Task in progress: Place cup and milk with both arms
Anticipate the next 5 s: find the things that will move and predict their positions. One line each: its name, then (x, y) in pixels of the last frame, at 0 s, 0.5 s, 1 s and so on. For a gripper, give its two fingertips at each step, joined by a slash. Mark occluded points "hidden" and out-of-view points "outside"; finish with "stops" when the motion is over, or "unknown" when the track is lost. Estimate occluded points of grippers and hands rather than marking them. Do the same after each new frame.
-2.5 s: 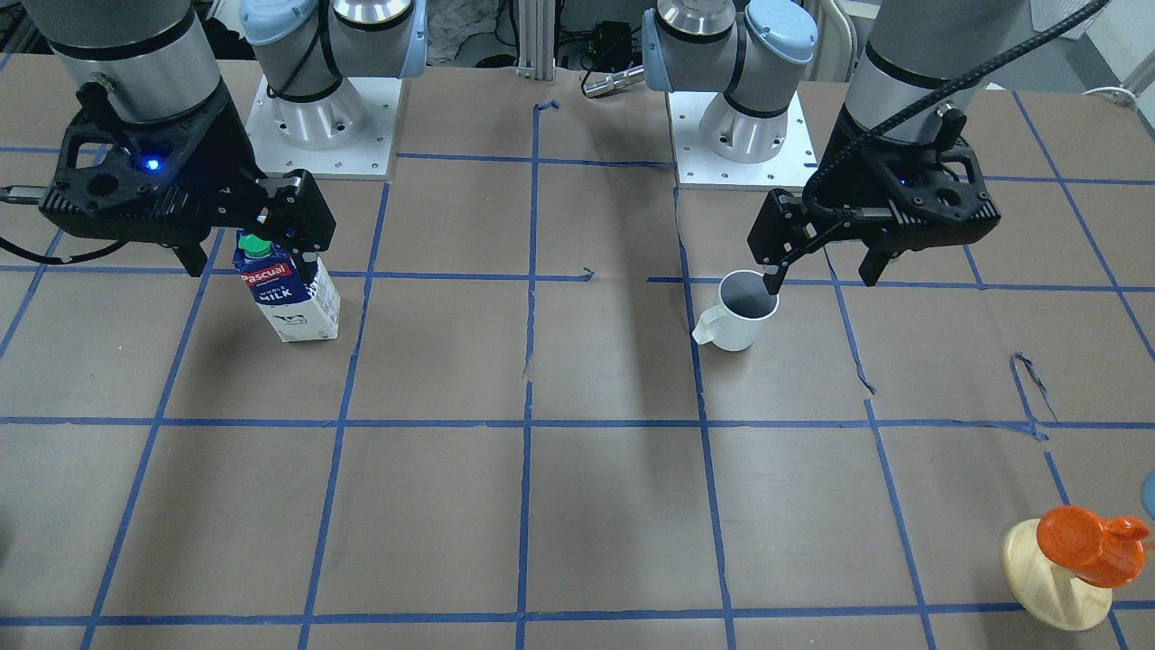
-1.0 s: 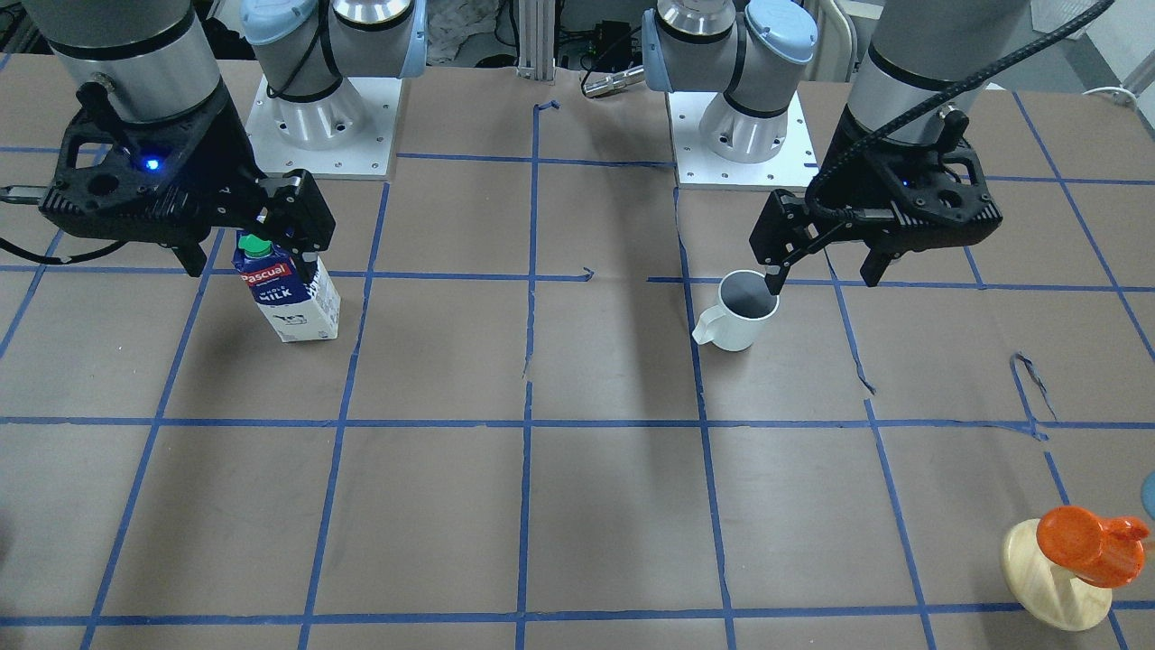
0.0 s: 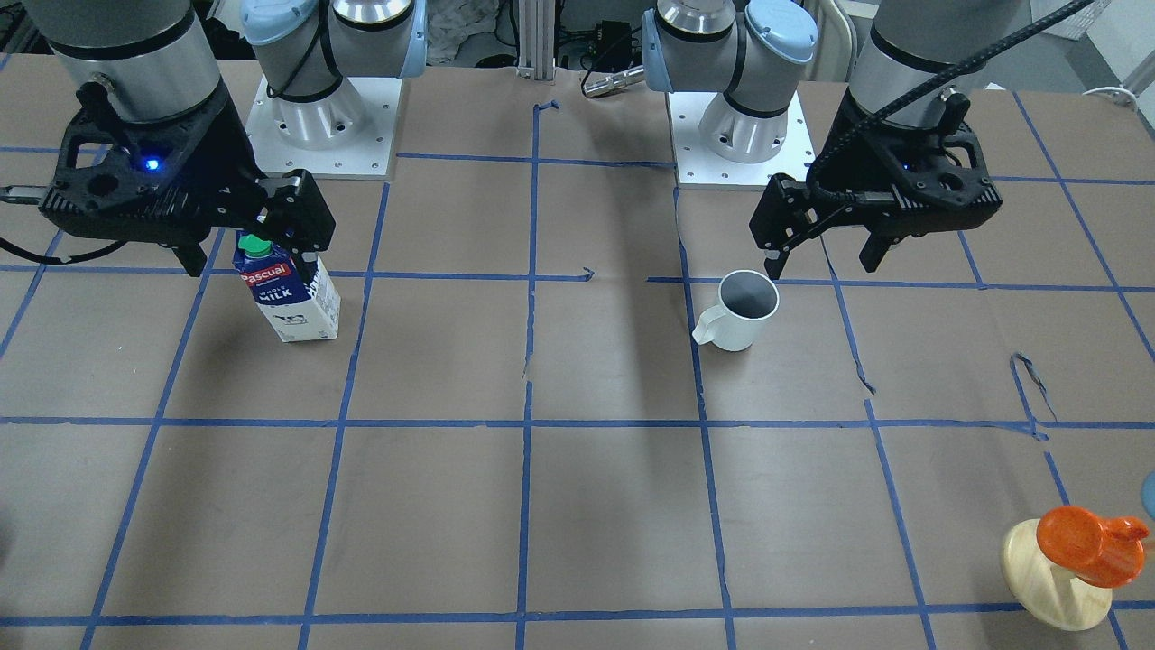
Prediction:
white mug: (738, 311) (738, 311) (738, 311) (738, 311) (738, 311) (741, 314) (707, 320) (631, 321) (587, 327) (552, 334) (543, 336)
robot's left gripper: (863, 267)/(778, 273) (840, 276)/(763, 282) (824, 297)/(758, 300) (801, 315)/(745, 317) (786, 313)/(736, 314) (760, 323)/(755, 323) (769, 334)/(766, 335) (665, 325)/(662, 325) (583, 329)/(580, 330) (560, 334)/(556, 335) (643, 324)/(593, 334)
robot's right gripper: (295, 270)/(186, 262) (295, 270)/(186, 262) (295, 270)/(187, 262) (295, 271)/(187, 263) (298, 267)/(195, 259) (296, 231)/(198, 222) (295, 225)/(199, 222) (277, 228)/(183, 228) (260, 231)/(175, 235) (289, 245)/(213, 250) (287, 249)/(223, 254)

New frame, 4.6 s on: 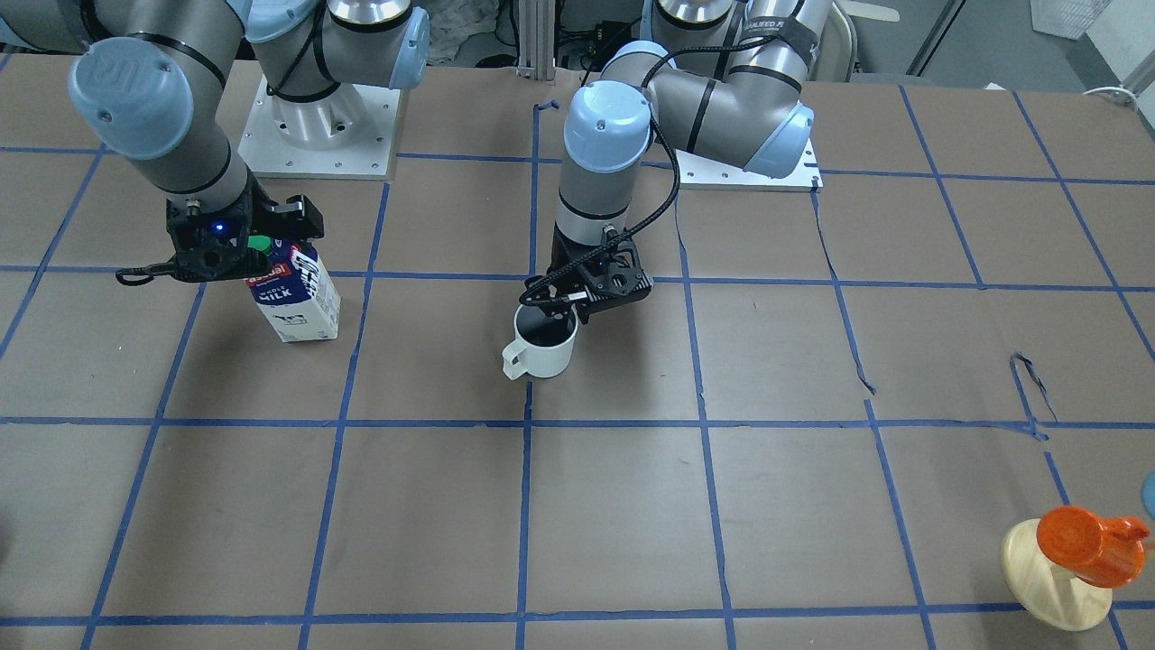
blue and white milk carton: (291, 287) (283, 292) (297, 302) (368, 324) (439, 346) (448, 336) (454, 325) (460, 314) stops
robot's left gripper: (568, 336)/(558, 338) (690, 309)/(626, 321) (839, 262)/(757, 268) (865, 258)/(779, 259) (870, 259)/(783, 260) (867, 265)/(781, 265) stops
robot's right gripper: (291, 247)/(215, 252) (281, 251)/(229, 255) (262, 261)/(233, 263) (309, 320)/(279, 319) (436, 320)/(409, 317) (459, 285)/(432, 282) (461, 284)/(434, 282) (469, 285)/(421, 283) (470, 292)/(392, 290) (423, 251)/(328, 243) (368, 250)/(266, 241)

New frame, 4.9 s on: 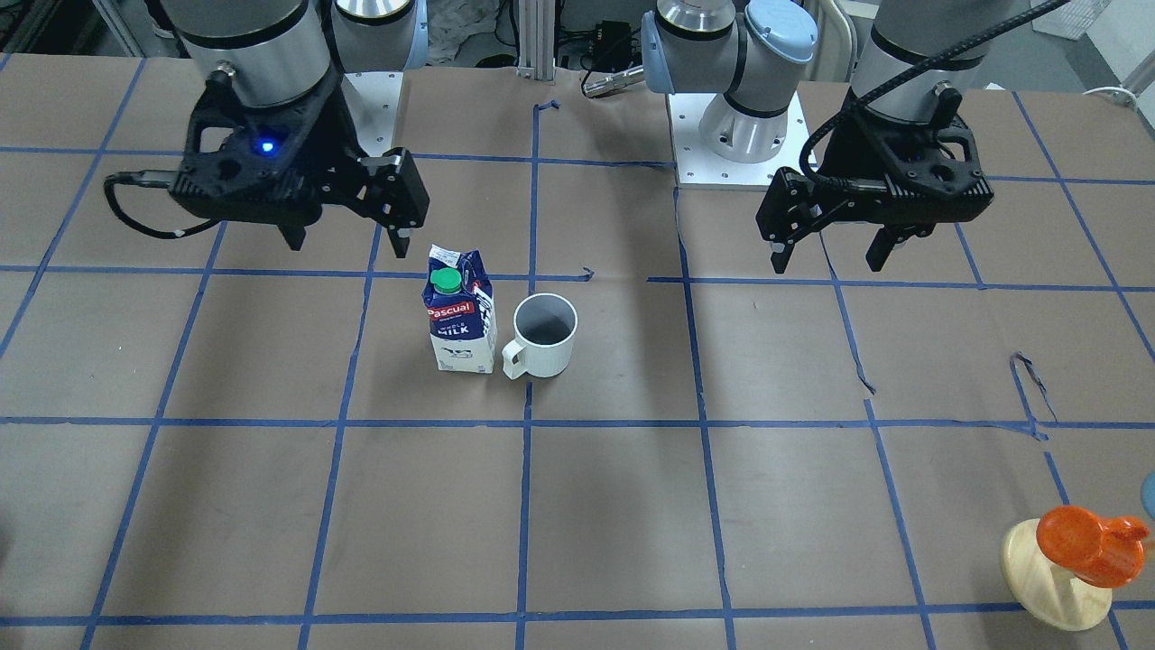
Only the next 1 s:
robot's right gripper: (391, 244)/(290, 235) (258, 247)/(152, 235) (268, 229)/(164, 217)

